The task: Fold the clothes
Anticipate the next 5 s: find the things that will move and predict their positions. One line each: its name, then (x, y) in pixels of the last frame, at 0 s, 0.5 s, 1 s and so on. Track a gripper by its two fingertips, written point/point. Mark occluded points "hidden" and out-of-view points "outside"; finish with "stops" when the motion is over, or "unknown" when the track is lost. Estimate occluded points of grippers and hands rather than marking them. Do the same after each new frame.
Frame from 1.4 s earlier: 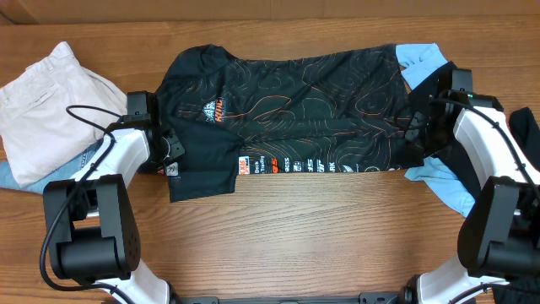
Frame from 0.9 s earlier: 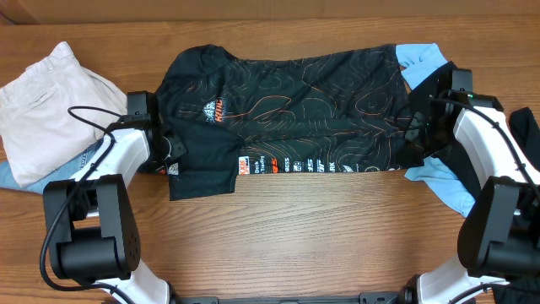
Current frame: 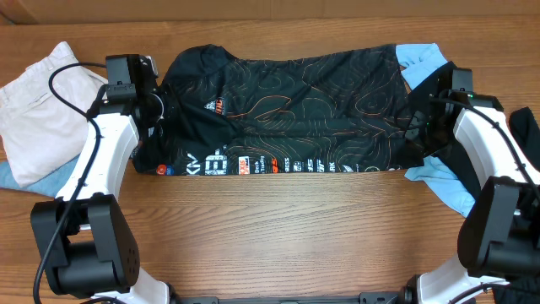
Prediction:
light blue garment: (440, 135) (440, 135) (440, 135) (440, 135) (442, 136) (444, 136) (442, 135) (455, 137) (468, 140) (481, 142) (481, 142)
plain black garment: (484, 169) (484, 169) (484, 169) (484, 169) (484, 169) (484, 169) (484, 169) (492, 176) (500, 183) (508, 190) (508, 190)
robot's left gripper: (175, 104)/(176, 103) (161, 139)/(182, 128) (154, 171)/(179, 159) (152, 171)/(178, 159) (153, 175)/(179, 163) (149, 182)/(174, 169) (135, 198)/(160, 182) (136, 193)/(162, 177) stops
robot's right gripper: (409, 143)/(419, 147) (408, 144)/(420, 149) (406, 152)/(423, 159) (400, 166)/(417, 173) (416, 167)/(435, 178) (428, 167)/(447, 182) (443, 110)/(454, 117) (420, 114)/(423, 116) (444, 108)/(451, 111) (450, 112)/(470, 123) (399, 149)/(422, 160)

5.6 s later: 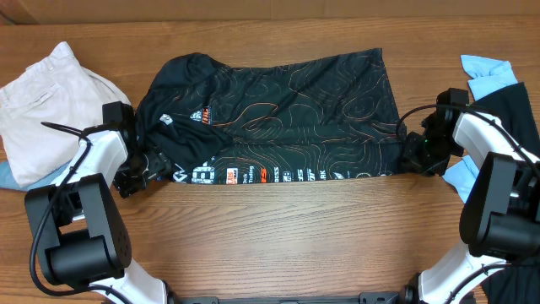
black patterned jersey with logos: (275, 123) (278, 129) (279, 131) (279, 131) (278, 134) (276, 143) (274, 153) (274, 157) stops
robot's left gripper: (137, 191)/(164, 173) (143, 198)/(165, 184) (142, 206)/(160, 195) (127, 183)/(148, 169) (134, 185)/(148, 176) (132, 203)/(132, 202) (125, 217)/(125, 216) (115, 208)/(121, 203) (115, 202)/(122, 197) (125, 196)/(133, 191) (126, 195)/(135, 189)
robot's right gripper: (401, 166)/(410, 170) (414, 188)/(415, 188) (418, 188)/(418, 188) (419, 187)/(419, 187) (419, 187)/(419, 187) (418, 191)/(419, 191) (419, 208)/(419, 209) (419, 208)/(422, 209) (422, 202)/(429, 206) (417, 184)/(426, 189) (413, 185)/(423, 191)

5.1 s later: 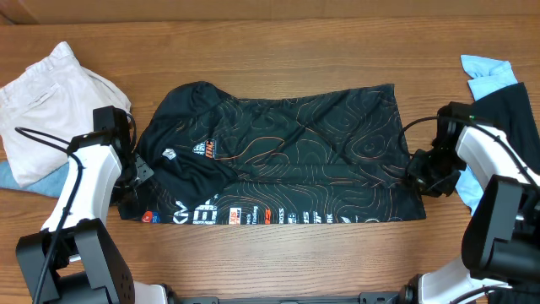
robot's left gripper: (126, 195)/(135, 189) (126, 195)/(135, 188) (126, 195)/(135, 188) (127, 192)/(136, 186) (122, 108)/(145, 99) (145, 75)/(162, 70) (172, 84)/(188, 79) (163, 91)/(181, 88) (165, 97)/(180, 95) (174, 102)/(174, 102) (172, 109)/(172, 109)
robot's right gripper: (411, 187)/(421, 193) (415, 185)/(415, 185) (414, 151)/(416, 153) (410, 152)/(417, 156) (410, 132)/(423, 139) (403, 141)/(416, 147) (403, 142)/(416, 148) (403, 144)/(416, 150) (403, 145)/(416, 150) (405, 119)/(419, 124) (398, 86)/(413, 91)

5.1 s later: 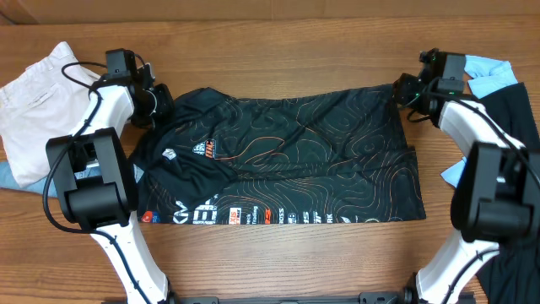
black patterned jersey with logos: (276, 160) (276, 160) (276, 164) (276, 169) (276, 176) (277, 181) (277, 184) stops
robot's left gripper: (171, 109)/(171, 109) (170, 108)/(170, 108) (168, 103)/(168, 103) (152, 110)/(152, 110) (153, 139)/(153, 139) (152, 163)/(152, 163) (149, 173)/(149, 172) (156, 190)/(156, 190) (146, 199)/(156, 195) (152, 179)/(164, 173) (163, 163)/(177, 157)
robot's right gripper: (394, 88)/(409, 92) (389, 86)/(392, 87) (391, 96)/(391, 96) (419, 105)/(419, 105) (419, 139)/(419, 139) (421, 161)/(421, 161) (428, 173)/(429, 173) (430, 174)/(430, 175) (428, 176)/(436, 179) stops

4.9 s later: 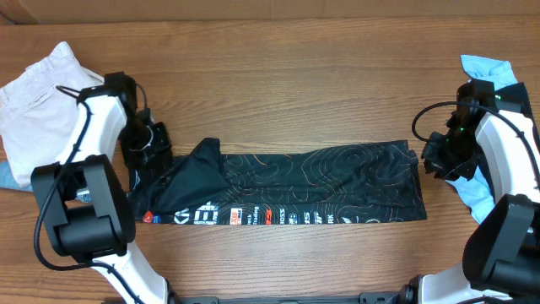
robot's left gripper: (159, 165)/(172, 158) (173, 161)/(186, 156) (186, 168)/(190, 166) (207, 167)/(207, 167) (215, 183)/(216, 183) (199, 177)/(213, 173) (200, 166)/(206, 164) (220, 162)/(234, 161) (234, 169)/(234, 169) (248, 151)/(249, 152) (256, 154)/(267, 161)

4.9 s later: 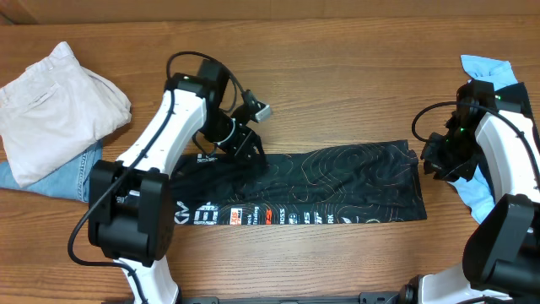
black patterned jersey with logos: (280, 187) (280, 187) (280, 187) (280, 187) (282, 187) (298, 185) (294, 184) (280, 186) (273, 186) stops
robot's left gripper: (253, 153)/(263, 159) (240, 161)/(253, 166) (216, 161)/(232, 162) (205, 161)/(221, 160) (196, 161)/(209, 160) (180, 162)/(194, 159) stops
robot's right gripper: (427, 174)/(435, 178) (422, 170)/(439, 178) (405, 172)/(428, 178) (397, 182)/(420, 187) (399, 183)/(399, 184) (435, 180)/(435, 180) (398, 170)/(398, 170) (352, 172)/(352, 172) (329, 173)/(330, 173) (320, 177)/(326, 176) (322, 179)/(331, 177)

